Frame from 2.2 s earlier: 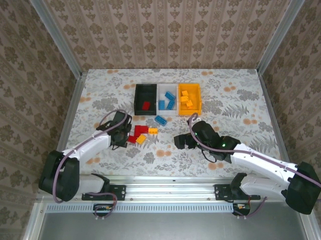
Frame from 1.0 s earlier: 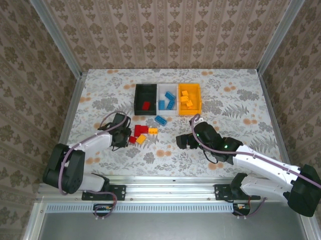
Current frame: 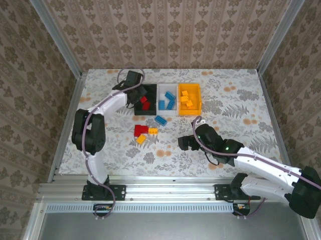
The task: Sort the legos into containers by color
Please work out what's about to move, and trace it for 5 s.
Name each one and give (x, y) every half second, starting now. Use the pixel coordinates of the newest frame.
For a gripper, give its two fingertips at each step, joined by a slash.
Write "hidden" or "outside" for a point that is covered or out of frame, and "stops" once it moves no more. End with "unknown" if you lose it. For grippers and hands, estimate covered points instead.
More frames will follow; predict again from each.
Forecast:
red lego brick: (142, 98) (151, 97) stops
red lego brick: (137, 131) (137, 131) (137, 131) hidden hidden hidden hidden (149, 99) stops
robot's left gripper: (137, 97)/(142, 93) (138, 97)/(148, 92) (129, 132)/(140, 130) (131, 134)/(141, 133) (132, 131)/(137, 131) (143, 94)/(149, 94) (142, 98)/(151, 97) (135, 124)/(145, 125) (139, 121)/(149, 123) (139, 123)/(147, 124) (139, 122)/(146, 123)
robot's right gripper: (181, 139)/(198, 135) (181, 139)/(198, 135) (179, 141)/(196, 137) (176, 140)/(193, 135) (176, 140)/(193, 136) (176, 140)/(193, 136) (177, 140)/(194, 136) (176, 141)/(193, 137) stops

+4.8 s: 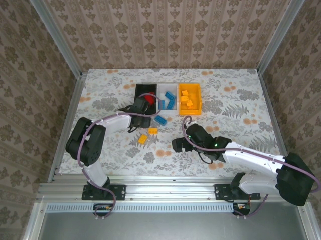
robot's left gripper: (139, 122)/(146, 123) (138, 119)/(145, 119) (142, 95)/(150, 96) (137, 94)/(150, 95) (110, 132)/(126, 125) (94, 144)/(108, 133) (97, 147)/(111, 136) (98, 146)/(112, 135) (101, 145)/(114, 134) (102, 144)/(116, 133) (113, 138)/(126, 128)
robot's right gripper: (175, 143)/(191, 138) (175, 143)/(191, 138) (175, 143)/(191, 138) (174, 142)/(191, 137) (139, 150)/(156, 145) (130, 144)/(145, 141) (133, 137)/(147, 134) (137, 134)/(146, 132) (136, 137)/(145, 133) (136, 131)/(145, 127) (156, 108)/(166, 106)

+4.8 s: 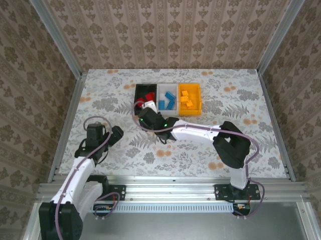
yellow lego brick: (153, 130) (153, 130) (153, 130) hidden hidden hidden hidden hidden hidden (192, 94) hidden
robot's left gripper: (106, 142)/(119, 131) (124, 132)/(138, 124) (126, 129)/(140, 123) (117, 141)/(130, 132) (115, 141)/(128, 131) (117, 142)/(130, 133) (144, 138)/(158, 133) (144, 136)/(158, 131) (118, 139)/(131, 129) (117, 142)/(129, 133) (117, 143)/(129, 133)
robot's right gripper: (144, 120)/(154, 116) (180, 94)/(191, 94) (184, 90)/(195, 90) (151, 126)/(160, 121) (149, 131)/(155, 126) (153, 126)/(156, 123) (188, 95)/(192, 94) (189, 95)/(197, 94) (161, 123)/(171, 118) (160, 121)/(169, 116) (159, 126)/(164, 123)

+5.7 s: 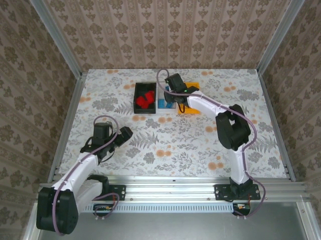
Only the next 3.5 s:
robot's left gripper: (118, 142)/(130, 133) (118, 142)/(130, 132) (118, 142)/(130, 132) (112, 126)/(126, 117) (90, 124)/(106, 114) (93, 123)/(111, 121) (97, 114)/(115, 114) (98, 113)/(115, 113)
robot's right gripper: (167, 96)/(172, 95) (165, 99)/(171, 97) (162, 101)/(170, 98) (173, 102)/(191, 97) (200, 110)/(219, 109) (212, 116)/(231, 114) (214, 115)/(232, 114) (214, 110)/(231, 110)

